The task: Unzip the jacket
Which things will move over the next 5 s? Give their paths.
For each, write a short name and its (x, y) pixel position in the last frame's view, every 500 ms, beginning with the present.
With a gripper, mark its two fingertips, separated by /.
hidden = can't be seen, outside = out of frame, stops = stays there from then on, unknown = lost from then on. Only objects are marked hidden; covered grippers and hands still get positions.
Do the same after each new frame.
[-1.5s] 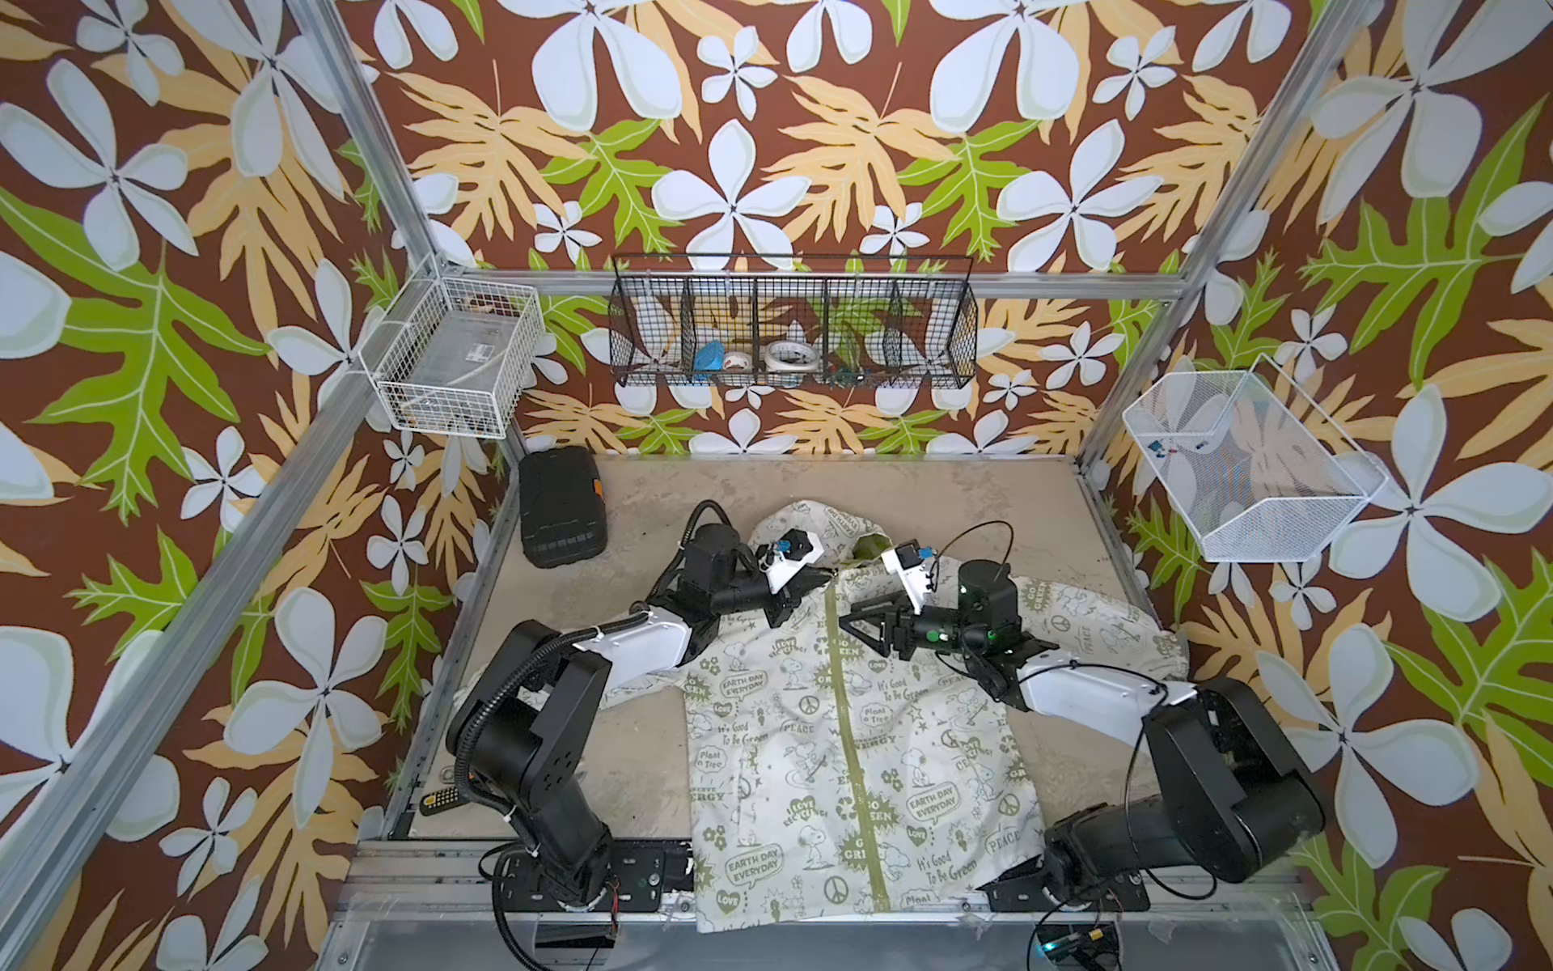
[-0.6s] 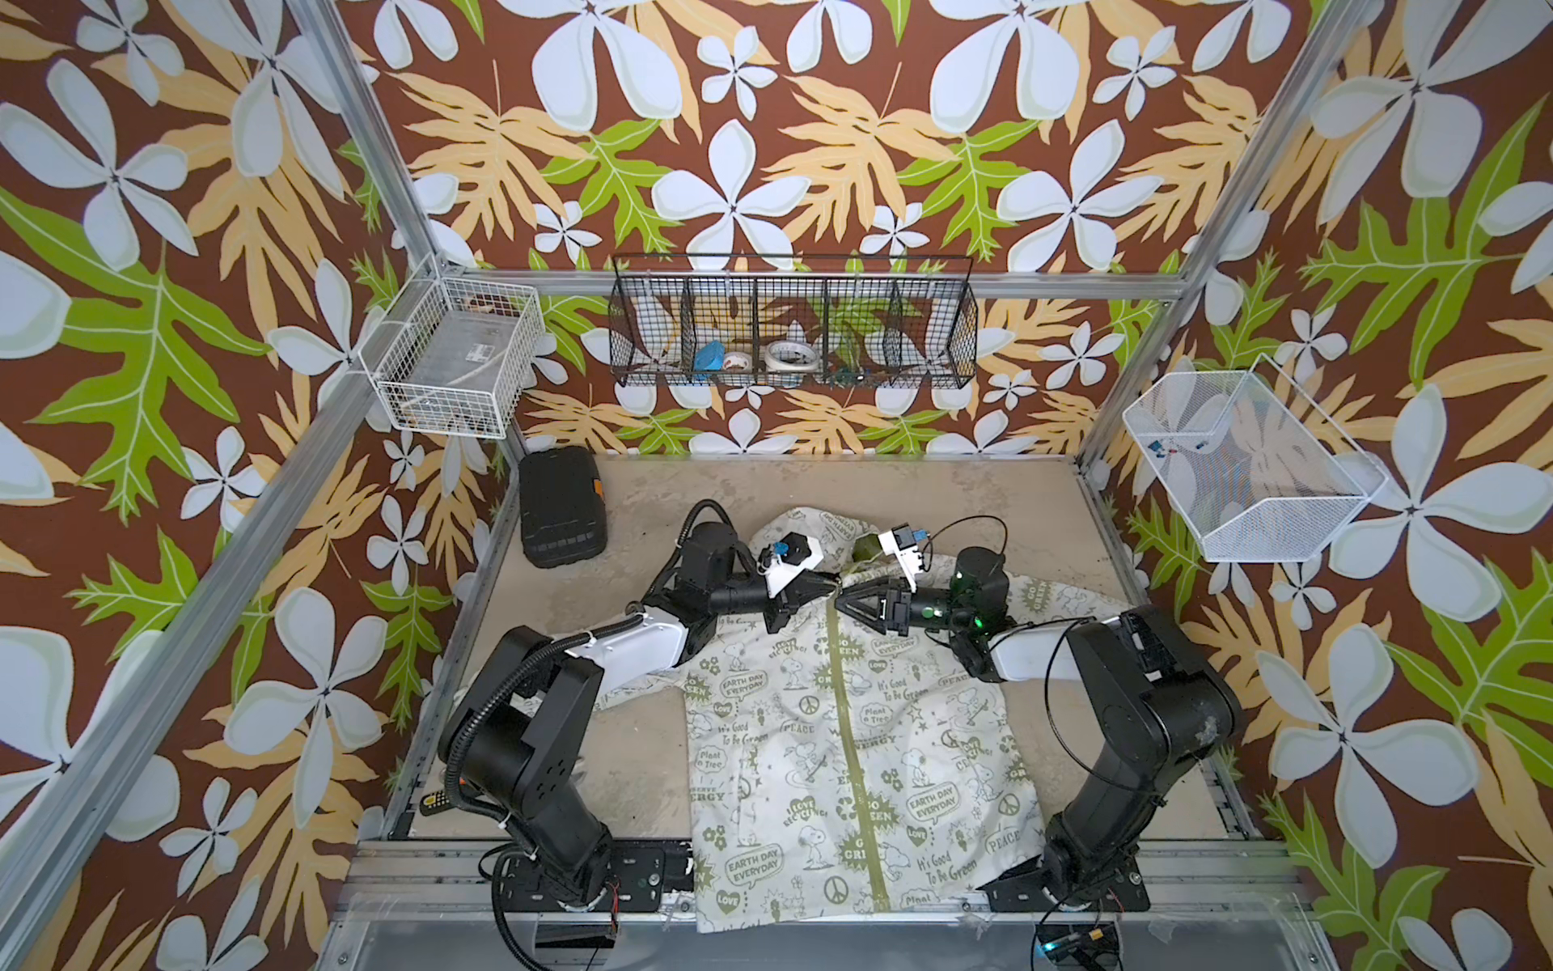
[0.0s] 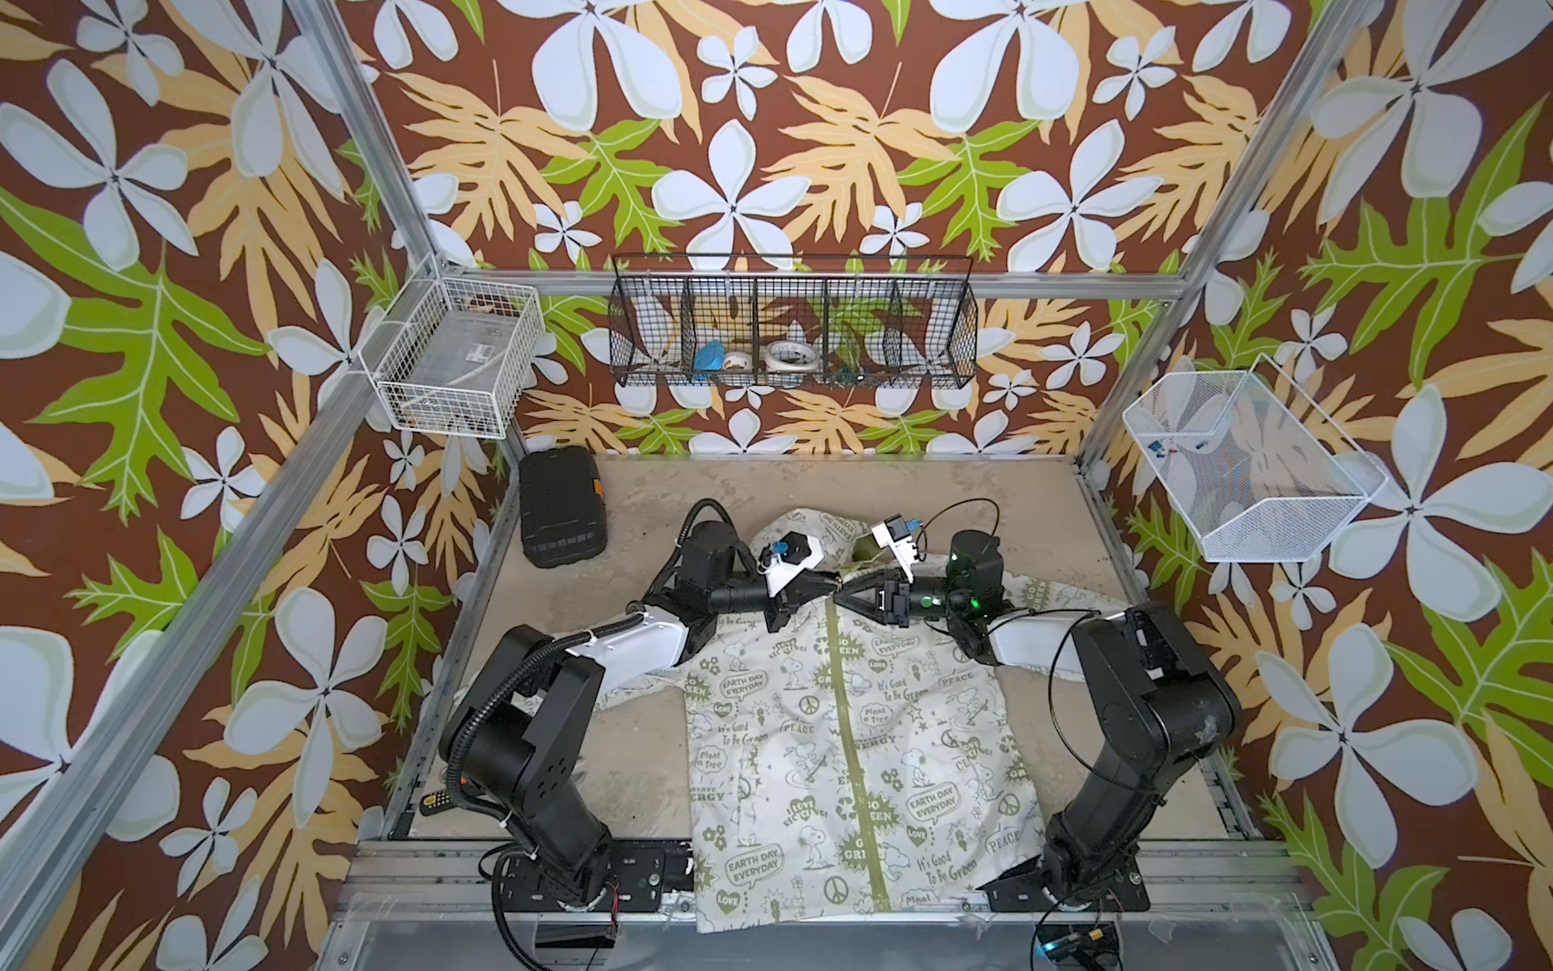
white and green printed jacket: (844, 723) (845, 716) (846, 709) (847, 702) (851, 681) (855, 661) stops
robot's left gripper: (834, 584)/(834, 586) (833, 574)/(834, 576) (831, 545)/(832, 547) (821, 519)/(823, 521) (814, 536)/(815, 538) (766, 489)/(768, 490) (768, 469)/(770, 470) (771, 480)/(773, 481) (760, 467)/(761, 468) (715, 449)/(769, 472) (695, 509)/(751, 526)
robot's right gripper: (834, 598)/(835, 593) (833, 596)/(833, 595) (832, 606)/(833, 606) (854, 638)/(854, 639) (853, 579)/(854, 579) (858, 657)/(859, 657) (874, 729)/(875, 729) (902, 807)/(902, 807) (915, 838)/(916, 838) (894, 752)/(923, 754) (849, 642)/(885, 641)

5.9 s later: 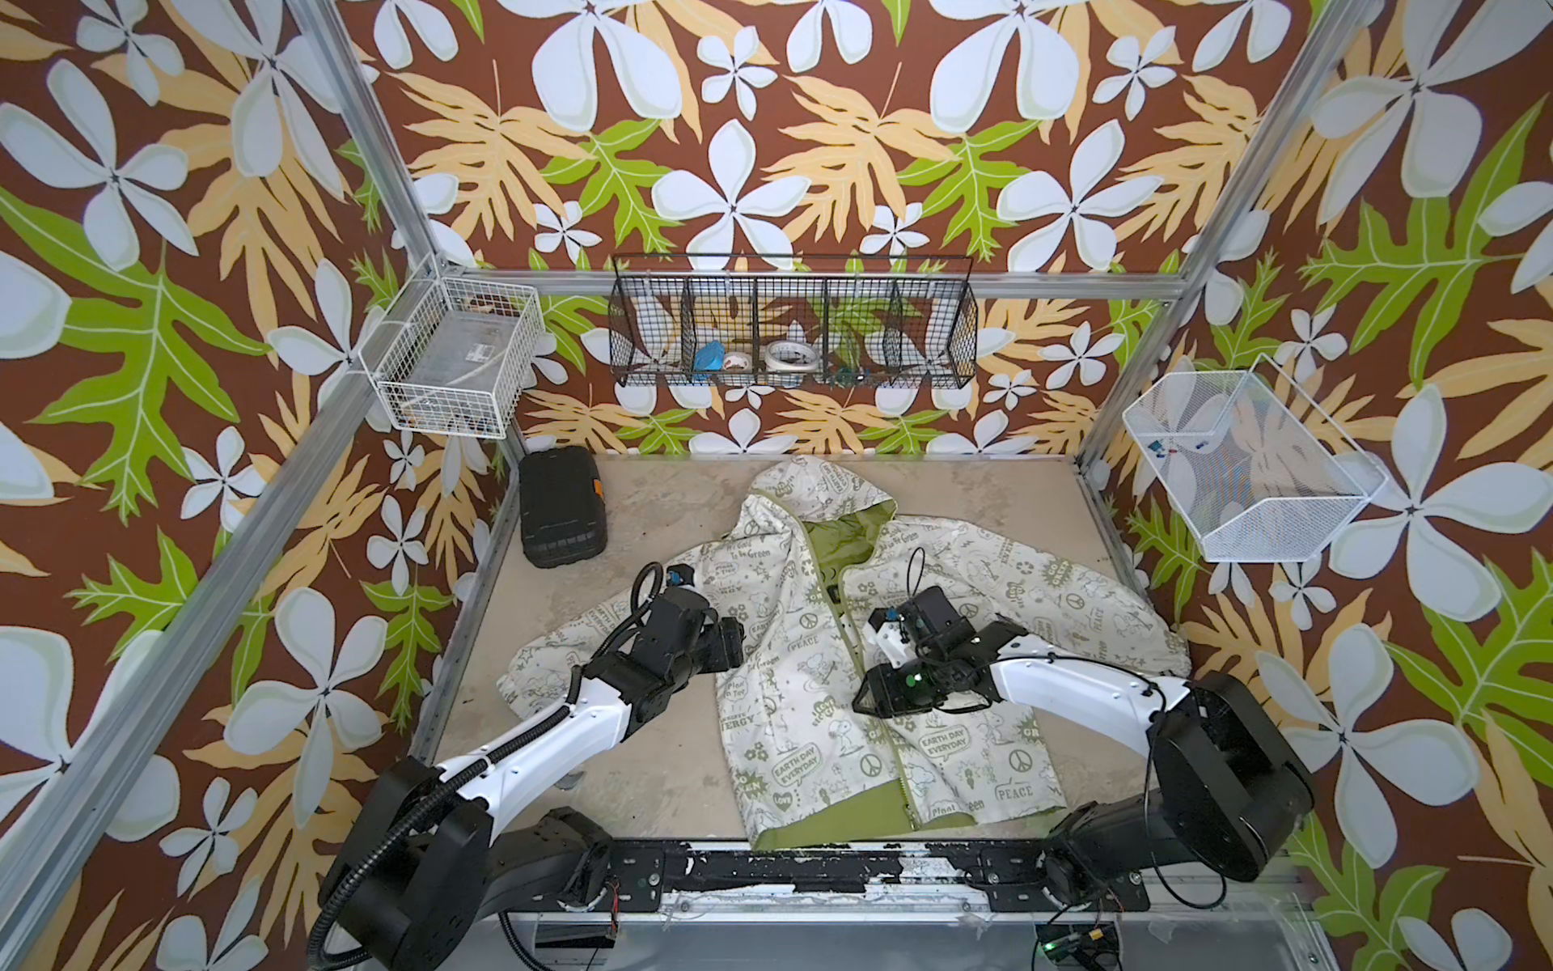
robot's left gripper: (698, 636)/(742, 630) (703, 666)/(747, 660) (699, 675)/(743, 669) (697, 677)/(742, 671) (698, 678)/(742, 672) (698, 679)/(742, 674) (700, 678)/(744, 674) (704, 667)/(748, 666) (707, 603)/(750, 600) (764, 523)/(797, 523) (755, 496)/(787, 496)
robot's right gripper: (855, 707)/(876, 705) (846, 689)/(860, 687) (838, 665)/(856, 660) (841, 679)/(855, 674) (842, 692)/(856, 688) (843, 715)/(853, 711) (845, 743)/(856, 740) (866, 770)/(868, 769) (877, 684)/(899, 685) (882, 550)/(886, 551) (820, 529)/(823, 530)

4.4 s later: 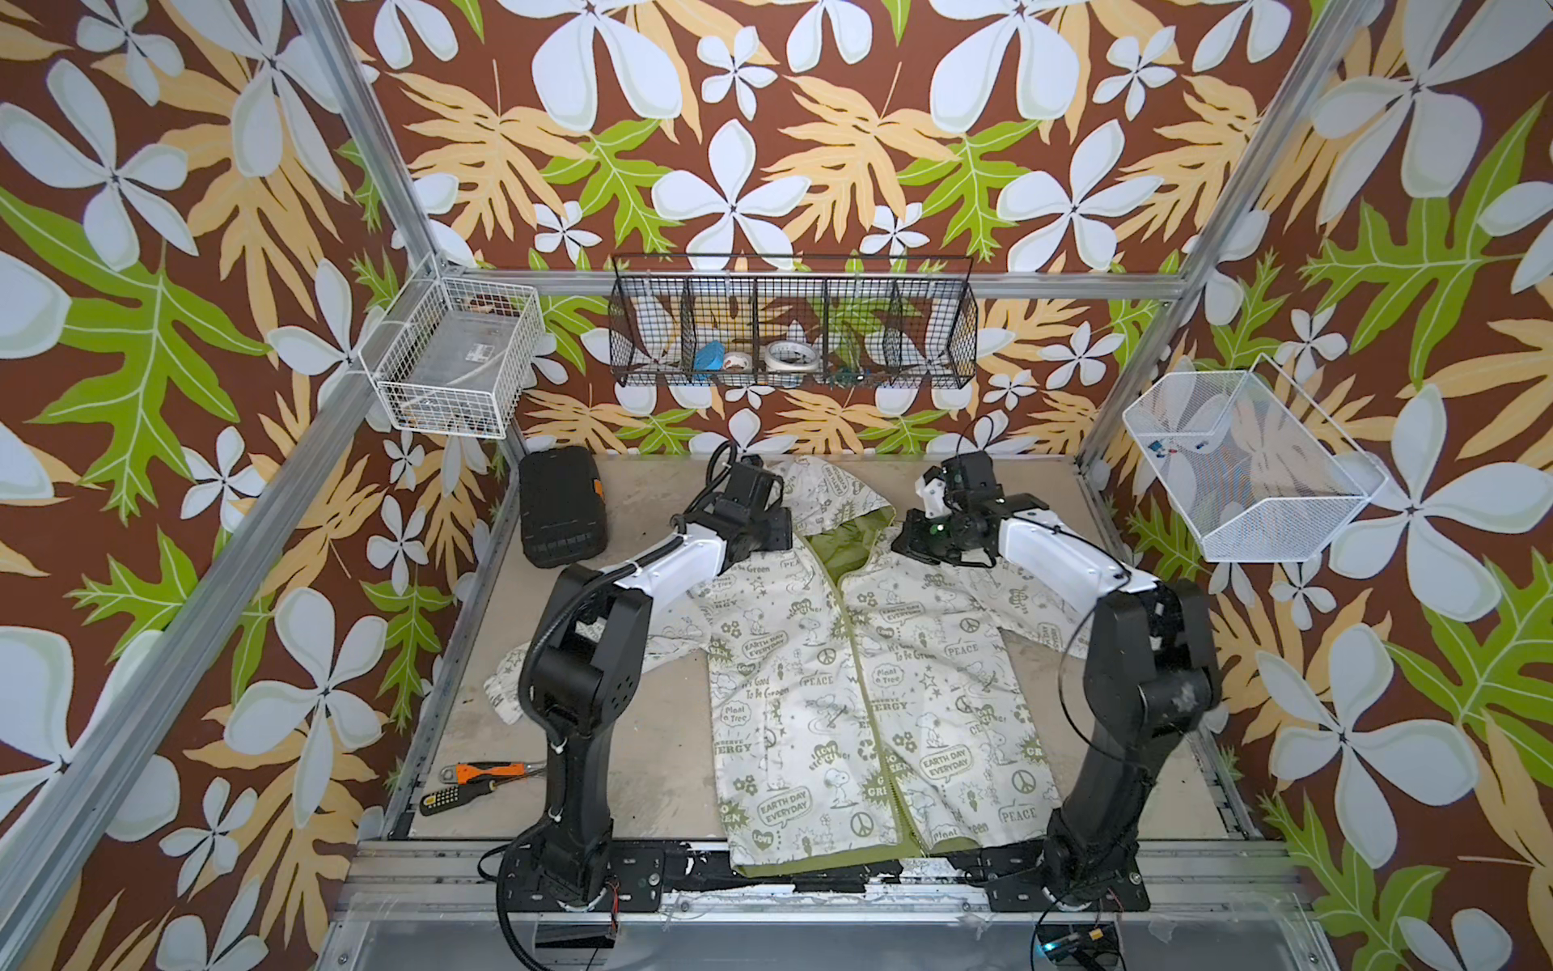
white and green printed jacket: (854, 672) (852, 670) (849, 658) (867, 638) (864, 636) (825, 626) stops
robot's left gripper: (755, 528)/(789, 527) (765, 507)/(796, 507) (740, 489)/(776, 490) (712, 541)/(753, 539) (692, 605)/(729, 597) (659, 579)/(701, 566) (567, 567)/(629, 549) (548, 600)/(607, 573) (568, 615)/(626, 599) stops
robot's right gripper: (891, 547)/(896, 549) (823, 528)/(826, 529) (827, 514)/(829, 515) (872, 485)/(880, 487) (888, 603)/(898, 606) (845, 592)/(852, 593) (996, 566)/(1020, 570) (1000, 611)/(1055, 617) (989, 589)/(1051, 590) stops

